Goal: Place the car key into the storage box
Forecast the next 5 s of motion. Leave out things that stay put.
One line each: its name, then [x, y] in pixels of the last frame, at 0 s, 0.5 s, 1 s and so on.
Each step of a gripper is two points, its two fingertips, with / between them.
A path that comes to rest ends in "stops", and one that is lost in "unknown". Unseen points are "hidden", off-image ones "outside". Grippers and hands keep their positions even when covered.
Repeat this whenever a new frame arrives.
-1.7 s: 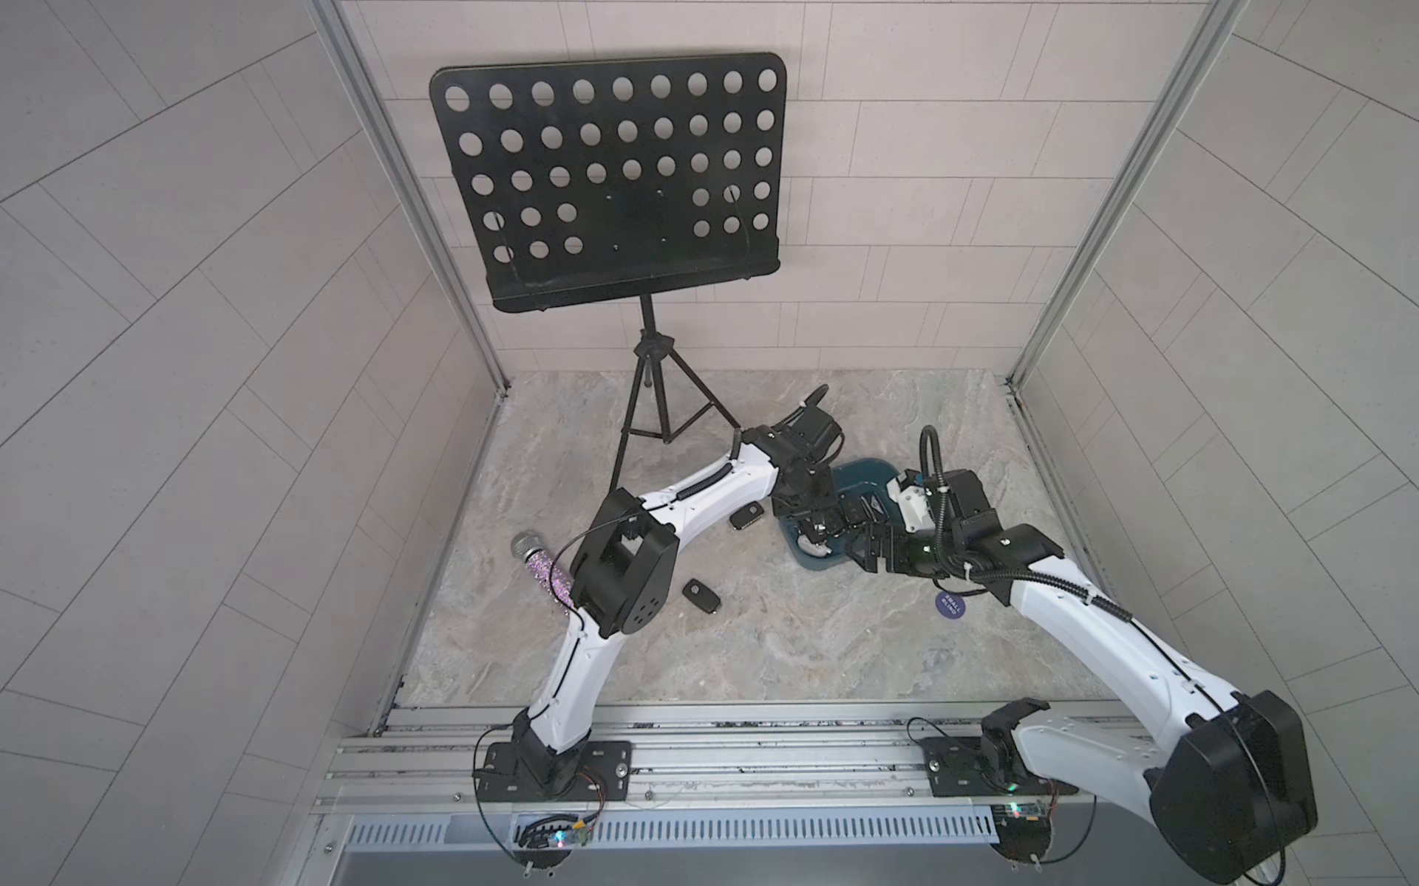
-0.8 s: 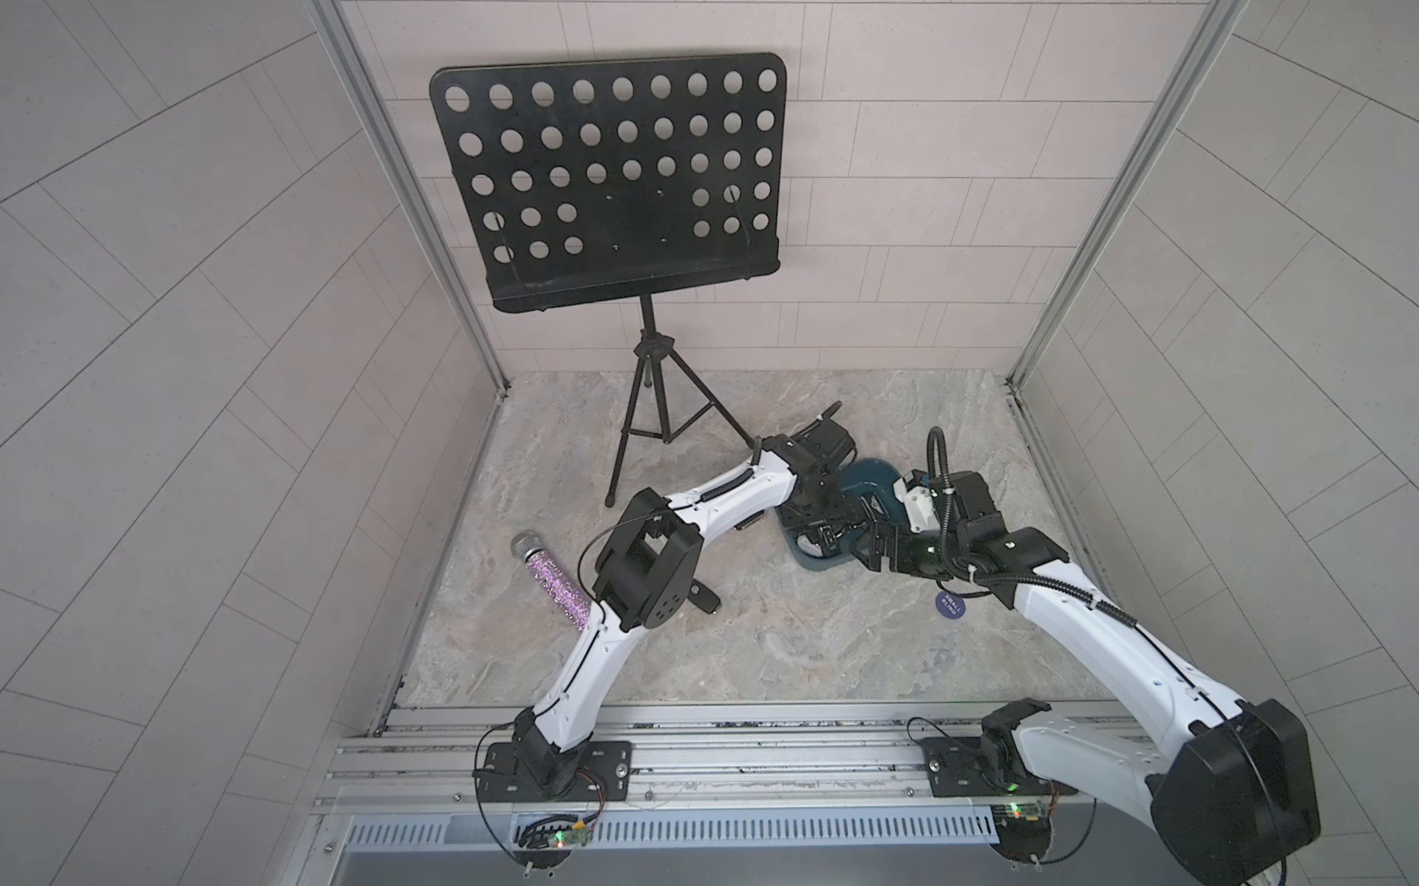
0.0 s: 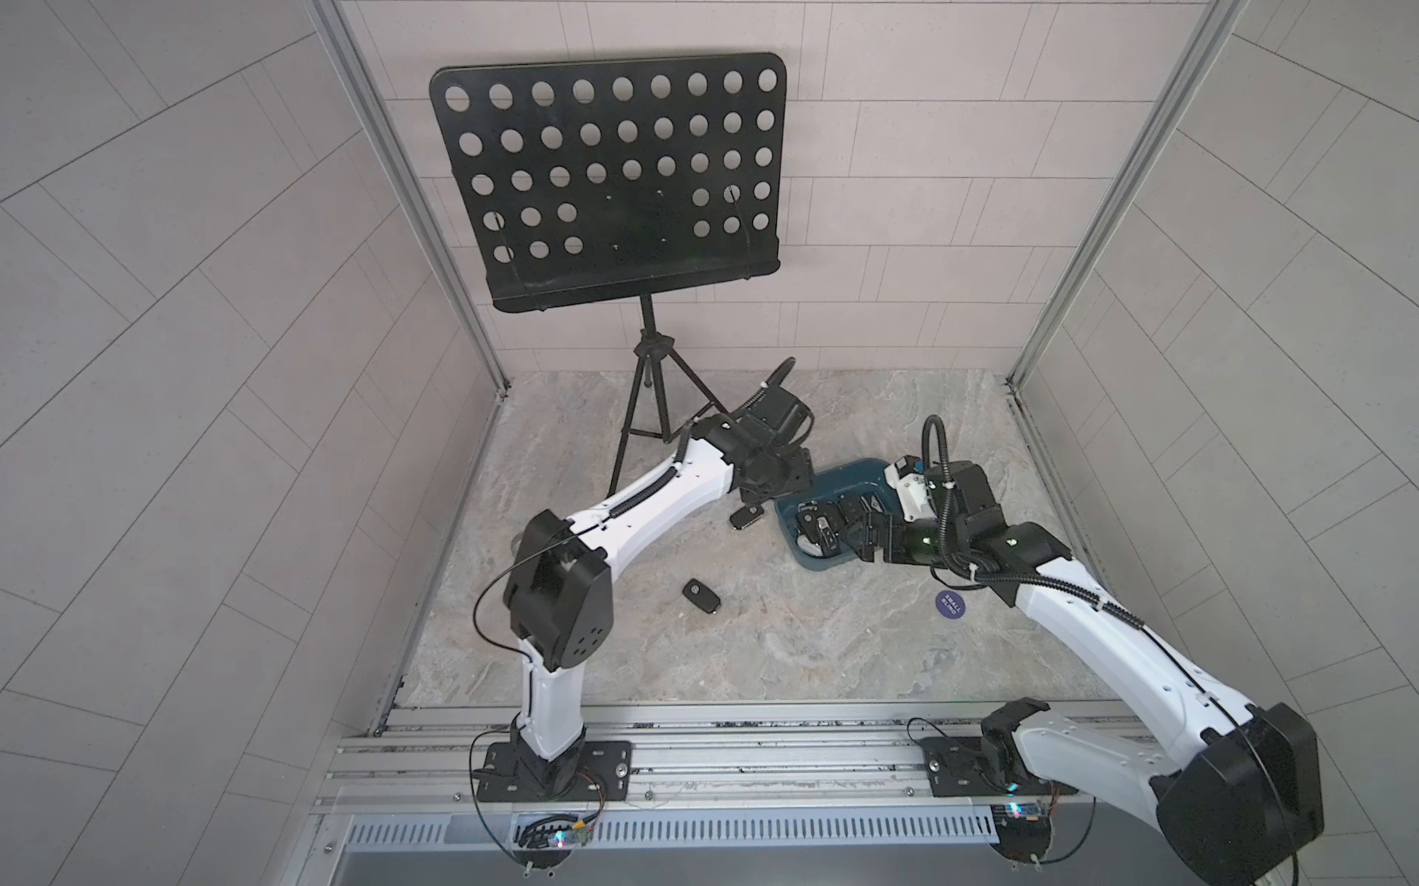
left gripper: [809, 485]/[758, 501] [717, 505]/[665, 542] [639, 526]/[585, 583] [623, 549]/[568, 611] [623, 549]/[568, 611] [623, 549]/[568, 611] [623, 549]/[568, 613] [625, 551]/[568, 615] [667, 526]/[605, 579] [701, 506]/[635, 549] [723, 494]/[654, 529]
right gripper: [851, 525]/[854, 556] [761, 561]/[780, 588] [684, 594]/[715, 618] [664, 611]/[693, 637] [670, 607]/[700, 631] [673, 605]/[702, 627] [678, 603]/[703, 623] [696, 576]/[719, 596] [767, 546]/[789, 561] [823, 516]/[844, 527] [860, 485]/[880, 494]

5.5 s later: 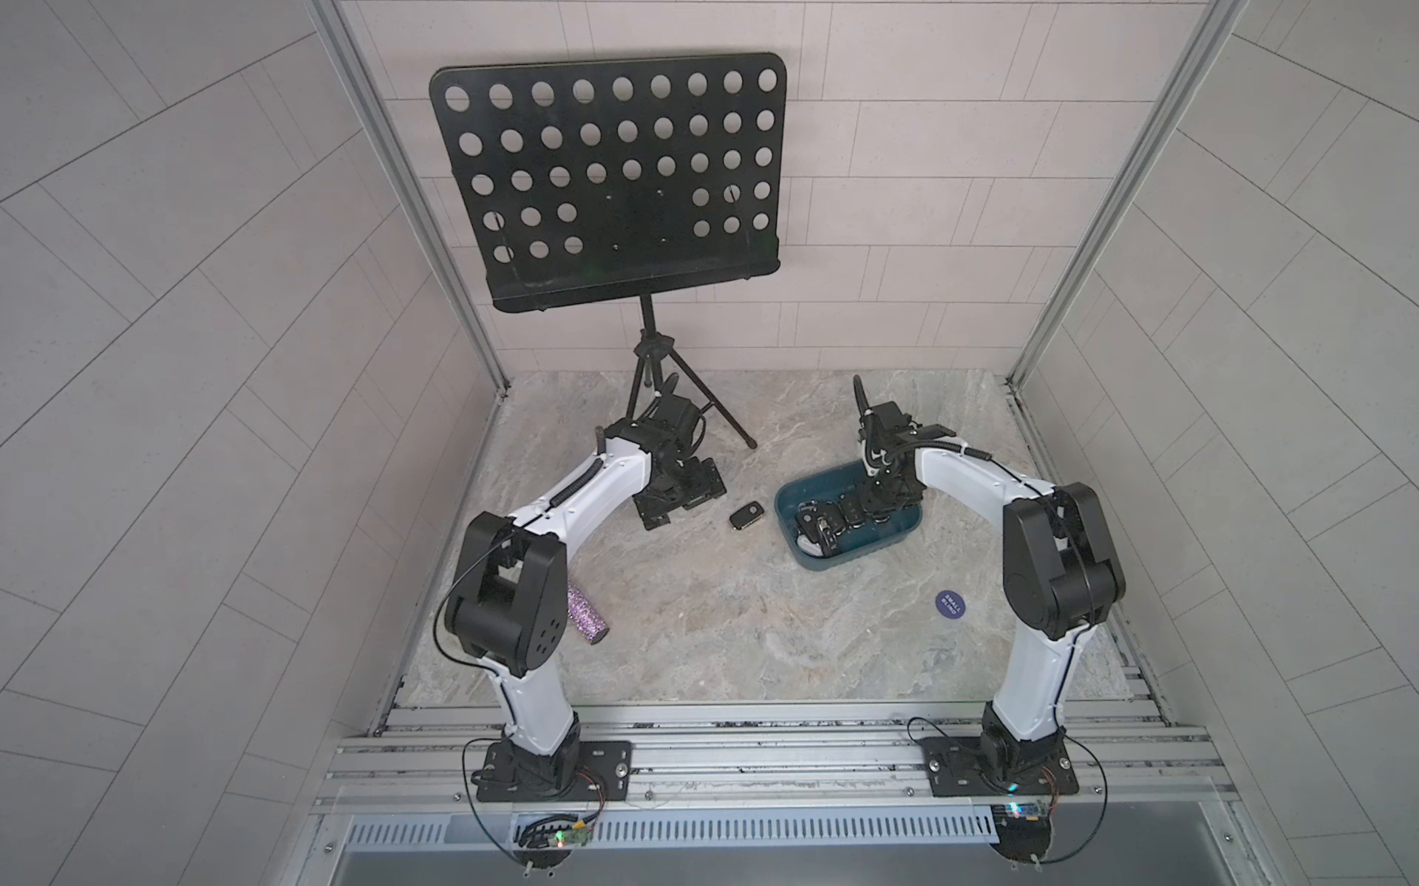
left gripper: [723, 490]/[654, 525] [721, 498]/[649, 529] [725, 515]/[647, 530] [737, 532]/[659, 528] [751, 541]/[679, 526] [759, 540]/[692, 523] [764, 534]/[703, 518] [763, 526]/[715, 514] [760, 523]/[724, 514] [756, 523]/[730, 516] [761, 507]/[734, 506]
right gripper: [862, 507]/[882, 514] [860, 507]/[887, 515] [859, 489]/[886, 505] [859, 501]/[877, 530] [855, 515]/[866, 550] [859, 512]/[868, 547] stops

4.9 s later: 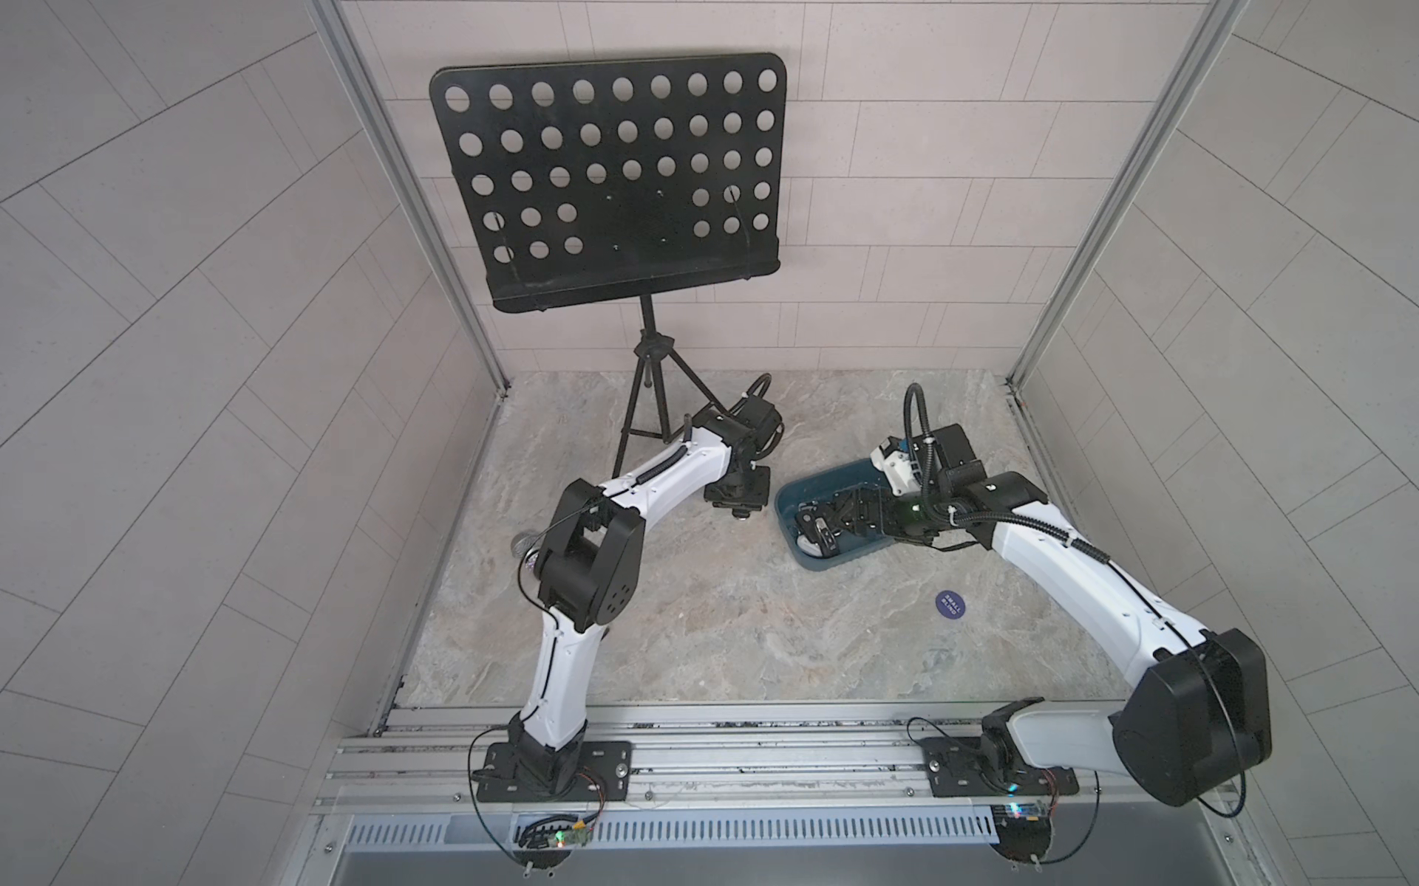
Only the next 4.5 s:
black car key: [743, 507] [769, 503] hidden hidden hidden hidden [840, 503] stops
left gripper: [754, 509]/[727, 505] [780, 501]/[754, 507] [843, 518]/[820, 525] [852, 516]/[831, 525] [856, 516]/[834, 525] [850, 508]/[814, 518] [761, 482]/[711, 491] [615, 496]/[570, 506] [602, 527]/[555, 532] [610, 531]/[561, 536]
right gripper: [867, 503]/[874, 536] [867, 507]/[874, 543] [869, 518]/[871, 552] [873, 518]/[875, 552] [874, 518]/[876, 552] [883, 512]/[885, 547] [901, 487]/[904, 520] [920, 514]/[927, 543] stops

